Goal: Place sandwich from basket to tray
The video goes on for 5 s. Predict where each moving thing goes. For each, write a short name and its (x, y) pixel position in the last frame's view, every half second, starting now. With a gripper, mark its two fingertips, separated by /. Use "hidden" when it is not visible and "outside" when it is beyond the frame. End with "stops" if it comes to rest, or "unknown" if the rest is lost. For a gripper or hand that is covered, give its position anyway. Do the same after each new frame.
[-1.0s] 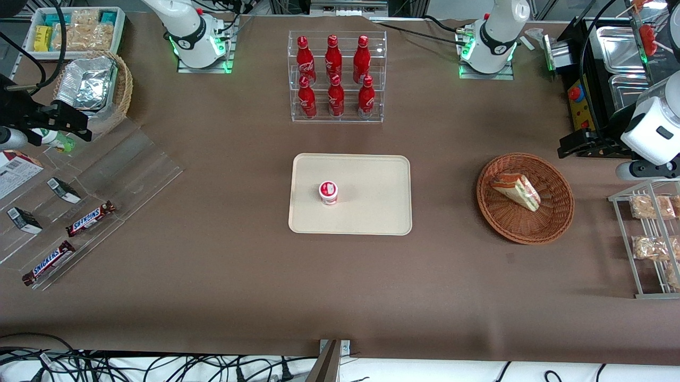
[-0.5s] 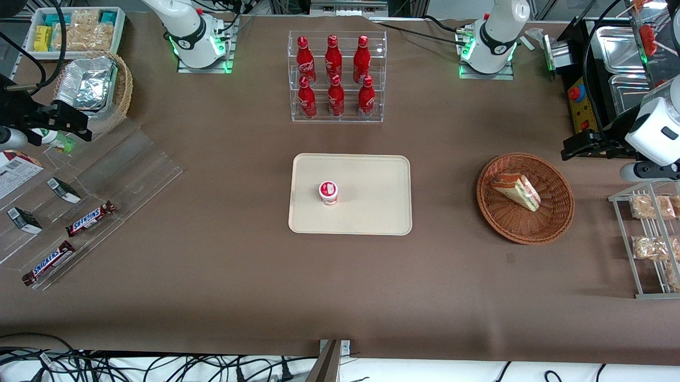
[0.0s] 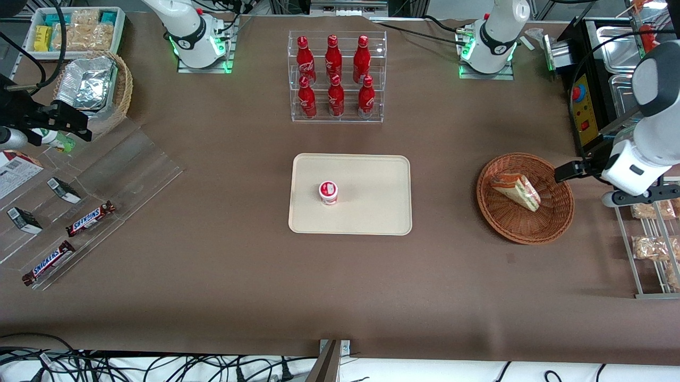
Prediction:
wrapped triangular sandwich: (517, 191) (517, 191) (517, 191) (517, 191) (517, 191) (522, 192) (529, 192) (540, 189) (544, 183) (516, 179) (459, 175)
gripper: (558, 178)/(595, 173) (537, 190)/(564, 175) (520, 192)/(539, 173) (512, 194)/(528, 174) (508, 198)/(522, 177) (512, 195)/(518, 186) (525, 193)/(529, 188) (538, 189)/(542, 184) (545, 179)/(551, 176) (516, 174)/(524, 173) (457, 163)/(465, 163)

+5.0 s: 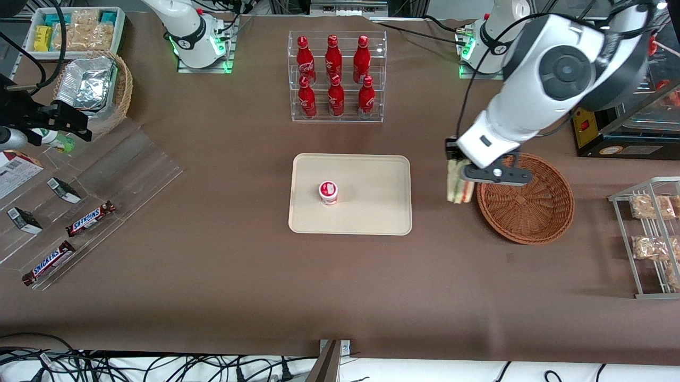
wrapped triangular sandwich: (460, 175) (411, 181) (390, 184) (382, 185) stops
gripper: (458, 163)/(466, 163) (406, 169)/(413, 170) (386, 172)/(392, 173) (379, 175)/(385, 176) (380, 180)/(386, 180) (373, 179)/(392, 180) (376, 190)/(405, 188) (419, 204)/(452, 194) (452, 207)/(485, 194) (489, 196)/(525, 186) (542, 159)/(582, 157)

